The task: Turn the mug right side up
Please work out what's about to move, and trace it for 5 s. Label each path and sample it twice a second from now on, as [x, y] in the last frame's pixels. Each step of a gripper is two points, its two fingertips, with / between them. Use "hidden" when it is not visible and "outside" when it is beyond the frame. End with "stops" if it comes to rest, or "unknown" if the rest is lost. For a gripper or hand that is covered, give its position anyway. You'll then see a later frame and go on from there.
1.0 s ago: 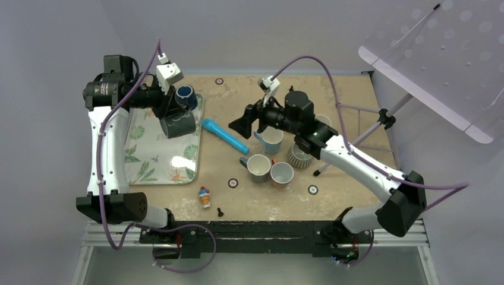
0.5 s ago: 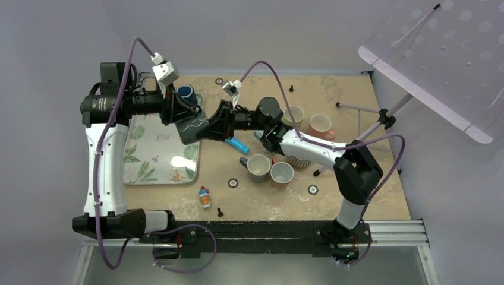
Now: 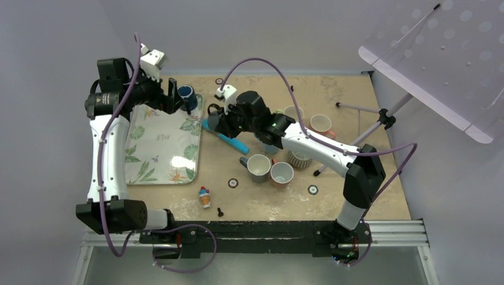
dark grey mug: [217, 120] [230, 154] stops
navy blue mug: [187, 97] [187, 97] [187, 97] [185, 96] [184, 93] [196, 89] [207, 92] [231, 132] [252, 195] stops
robot's left gripper: [165, 92]/[186, 101] [170, 113]/[188, 113] [178, 107]/[189, 108] [182, 110]/[184, 110] [177, 102]/[179, 102] [195, 111]/[196, 112] [197, 112]/[207, 123] [164, 126]/[186, 134] [153, 130]/[177, 135] [154, 129]/[178, 134] [161, 131]/[184, 133]
robot's right gripper: [216, 129]/[217, 128] [224, 164]/[225, 163] [226, 164]/[229, 156] [226, 159]/[230, 149] [205, 139]/[220, 121] [204, 104]/[213, 92] [202, 106]/[202, 105] [219, 156]/[220, 154] [250, 209]/[250, 207] [235, 207]/[244, 183] [290, 119]/[313, 117]

